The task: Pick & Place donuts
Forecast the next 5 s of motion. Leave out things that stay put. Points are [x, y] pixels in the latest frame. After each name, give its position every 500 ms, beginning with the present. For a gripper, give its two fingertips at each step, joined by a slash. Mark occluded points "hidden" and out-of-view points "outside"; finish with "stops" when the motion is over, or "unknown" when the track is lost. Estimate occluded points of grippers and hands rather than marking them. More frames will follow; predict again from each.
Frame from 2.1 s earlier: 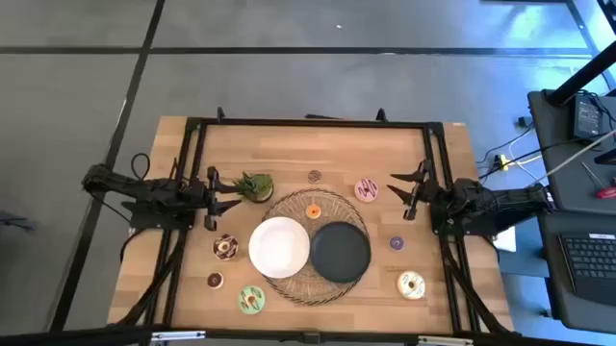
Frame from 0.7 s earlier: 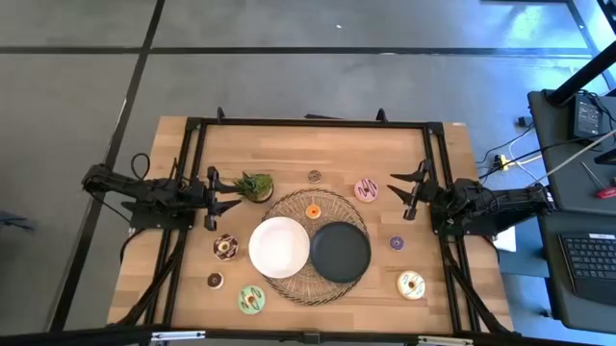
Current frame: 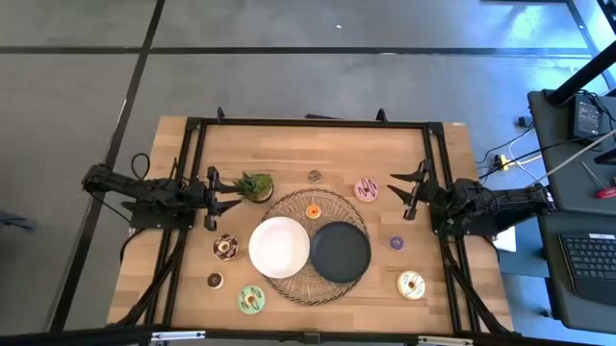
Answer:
robot's right gripper: [387, 185]/[390, 176] [387, 185]/[390, 176] [387, 185]/[390, 176] [387, 185]/[390, 176] [387, 185]/[390, 176] [388, 184]/[390, 176] [387, 185]/[392, 171] [390, 174]/[397, 161] [374, 178]/[383, 168] [367, 186]/[378, 178] [369, 191]/[379, 184]

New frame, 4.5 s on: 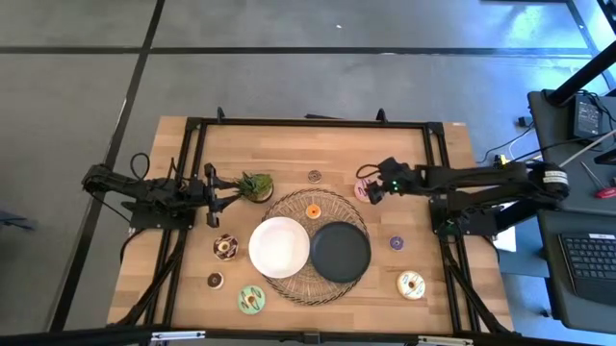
pink striped donut: [366, 190] [367, 190] [364, 192] [348, 207] [341, 227] [336, 240] [330, 249] [327, 254] stops
robot's right gripper: [367, 186]/[378, 178] [369, 191]/[379, 184] [373, 188]/[376, 185] [353, 198]/[354, 196] [343, 229]/[344, 227] [340, 237]/[340, 234] [335, 246]/[336, 243] [330, 250]/[330, 247] [329, 253]/[330, 246] [340, 250]/[342, 239] [397, 273]/[404, 263]

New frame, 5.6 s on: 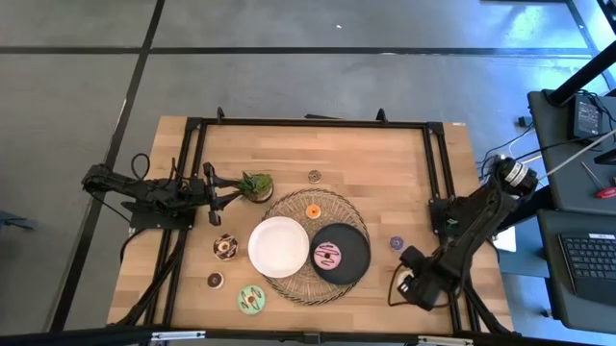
white sprinkled donut: [411, 284] [415, 281] [410, 270] [369, 248] [356, 252] [355, 254] [355, 254] [354, 255] [353, 254] hidden hidden
robot's right gripper: [412, 283]/[421, 275] [417, 282]/[422, 277] [416, 270]/[417, 269] [366, 244]/[367, 241] [356, 248]/[357, 246] [357, 249]/[358, 246] [356, 251]/[358, 243] [361, 249]/[363, 239] [350, 246]/[352, 235] [340, 258]/[340, 247] [346, 259]/[346, 248]

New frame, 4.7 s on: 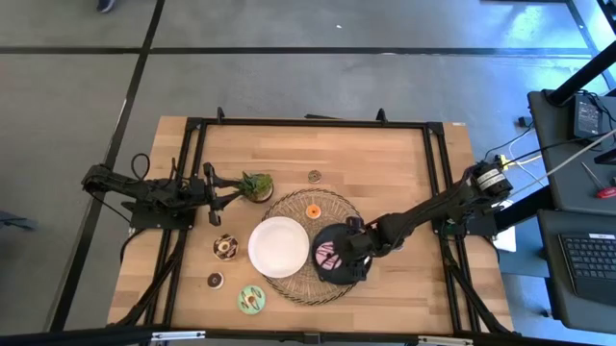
robot's left gripper: [241, 184]/[243, 193] [241, 184]/[243, 193] [241, 184]/[243, 193] [241, 184]/[243, 193] [239, 180]/[241, 188] [250, 184]/[251, 194] [248, 203]/[249, 211] [245, 218]/[250, 224] [231, 246]/[237, 250] [210, 265]/[218, 269] [209, 277]/[217, 280]
robot's right gripper: [342, 260]/[342, 249] [350, 257]/[350, 247] [347, 254]/[348, 243] [350, 246]/[351, 235] [371, 227]/[375, 217] [381, 215]/[384, 207] [373, 199]/[375, 193] [372, 189]/[375, 183] [372, 188]/[375, 183] [365, 189]/[368, 183] [360, 193]/[363, 188]

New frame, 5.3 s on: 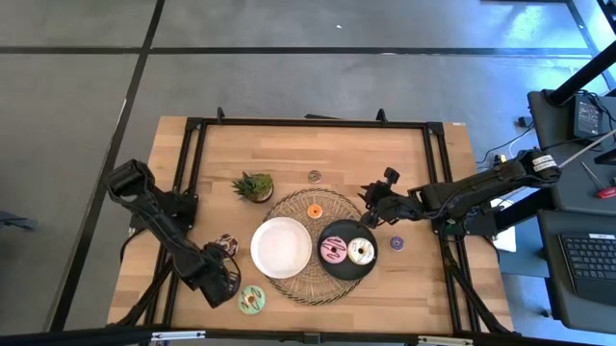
robot's left gripper: [209, 277]/[217, 280] [212, 279]/[216, 280] [215, 277]/[216, 277] [260, 255]/[260, 256] [281, 241]/[281, 241] [277, 238]/[277, 238] stops

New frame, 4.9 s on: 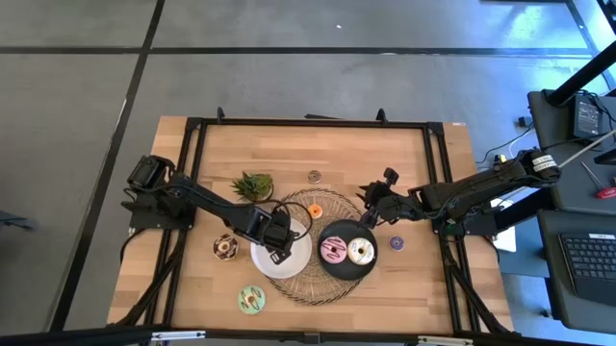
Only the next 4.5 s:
robot's left gripper: [275, 235]/[279, 240] [278, 226]/[283, 234] [286, 214]/[289, 224] [298, 234]/[298, 244] [289, 220]/[287, 231] [280, 220]/[278, 229] [279, 225]/[277, 235] stops
robot's right gripper: [357, 194]/[360, 188] [353, 194]/[356, 189] [354, 202]/[356, 197] [340, 204]/[341, 198] [321, 193]/[323, 187] [317, 198]/[320, 190] [315, 208]/[318, 199] [315, 207]/[321, 196] [316, 207]/[322, 197] [316, 210]/[321, 202]

